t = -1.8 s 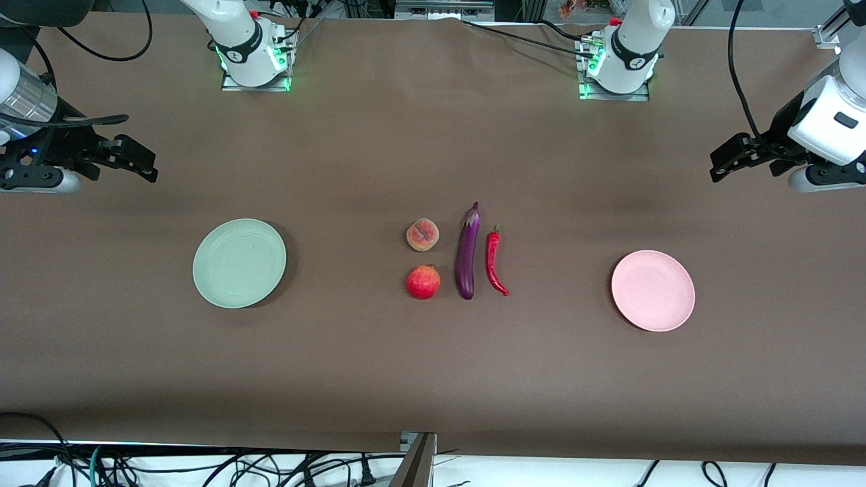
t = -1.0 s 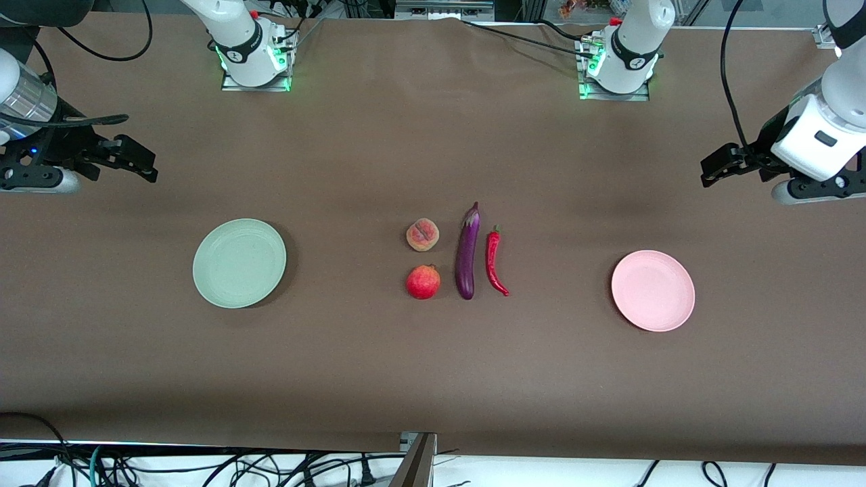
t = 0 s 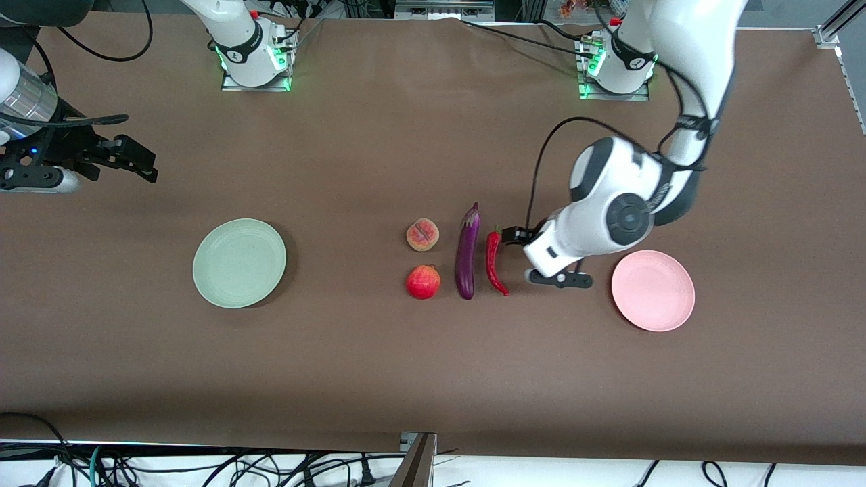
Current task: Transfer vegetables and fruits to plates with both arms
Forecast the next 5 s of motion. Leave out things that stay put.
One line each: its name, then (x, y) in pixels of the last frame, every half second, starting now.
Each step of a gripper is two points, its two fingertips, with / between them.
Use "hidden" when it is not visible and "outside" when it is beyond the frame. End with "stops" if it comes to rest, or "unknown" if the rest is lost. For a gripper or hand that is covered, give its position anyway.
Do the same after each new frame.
red chili pepper: (495, 262) (495, 262) (495, 262) (497, 262) (579, 280) (642, 287) (649, 290) stops
yellow-pink peach: (422, 234) (422, 234) (422, 234) (422, 234) (422, 234) (422, 234) (422, 234) (422, 234) (393, 239) (268, 248) (221, 252)
robot's left gripper: (507, 241)/(544, 246) (489, 255)/(518, 258) (481, 253)/(506, 255) (491, 256)/(497, 256) (565, 274)/(571, 273) (640, 281)/(647, 281) (637, 275)/(662, 279) (587, 258)/(626, 266) (521, 234)/(558, 242) (460, 242)/(495, 246) (456, 249)/(477, 251)
robot's right gripper: (101, 177)/(154, 178) (102, 177)/(154, 179) (113, 190)/(164, 191) (211, 211)/(257, 212) (356, 225)/(392, 236) (398, 223)/(431, 235) (403, 228)/(436, 239) (406, 230)/(437, 240) (387, 236)/(414, 244) (246, 248)/(280, 249) (202, 253)/(233, 253)

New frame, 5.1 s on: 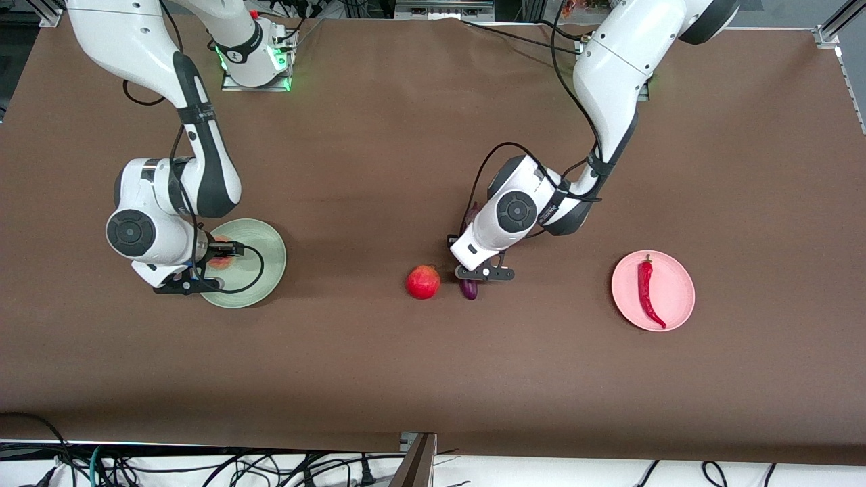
purple eggplant: (467, 253) (532, 237) (615, 235) (675, 258) (668, 277) stops
red pomegranate: (424, 281) (424, 281) (424, 281) (424, 281) (417, 281) (403, 279) (388, 277) (295, 266) (237, 258) stops
robot's left gripper: (459, 250)/(475, 251) (495, 246)/(510, 246) (610, 230)/(625, 231) (669, 261)/(684, 262) (661, 277)/(675, 278) (654, 275)/(690, 281) (676, 265)/(723, 275) (758, 209)/(816, 209) (771, 195)/(828, 192) (778, 186)/(836, 182) (744, 185)/(803, 183)
robot's right gripper: (203, 253)/(235, 253) (196, 258)/(234, 258) (289, 249)/(326, 259) (386, 257)/(418, 274) (404, 265)/(434, 282) (408, 274)/(436, 290) (375, 272)/(402, 284) (240, 265)/(272, 268) (222, 260)/(254, 262) (202, 253)/(243, 255) (141, 194)/(186, 197)

